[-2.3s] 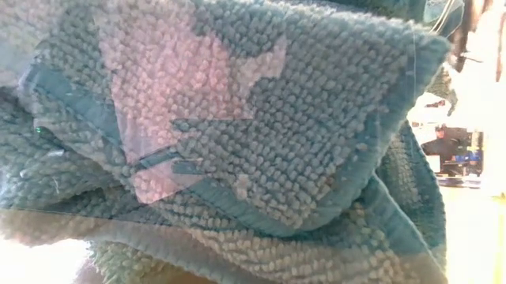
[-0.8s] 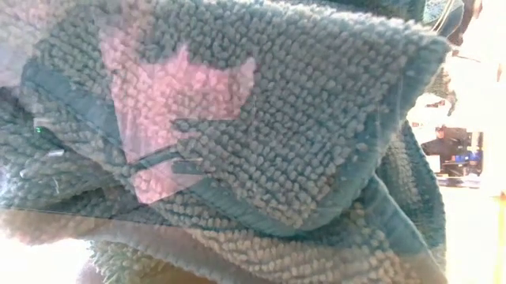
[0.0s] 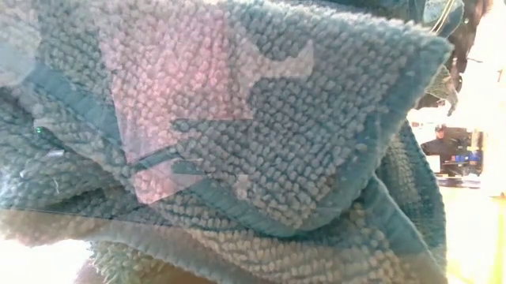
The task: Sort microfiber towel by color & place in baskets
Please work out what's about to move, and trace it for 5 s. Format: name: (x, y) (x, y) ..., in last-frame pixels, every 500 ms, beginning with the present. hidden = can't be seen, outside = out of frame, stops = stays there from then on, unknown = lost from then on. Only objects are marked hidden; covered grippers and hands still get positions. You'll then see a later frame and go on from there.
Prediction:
teal microfiber towel: (226, 136) (226, 136) (226, 136) (226, 136) (226, 136) (226, 136) (226, 136) (229, 135) (237, 134) stops

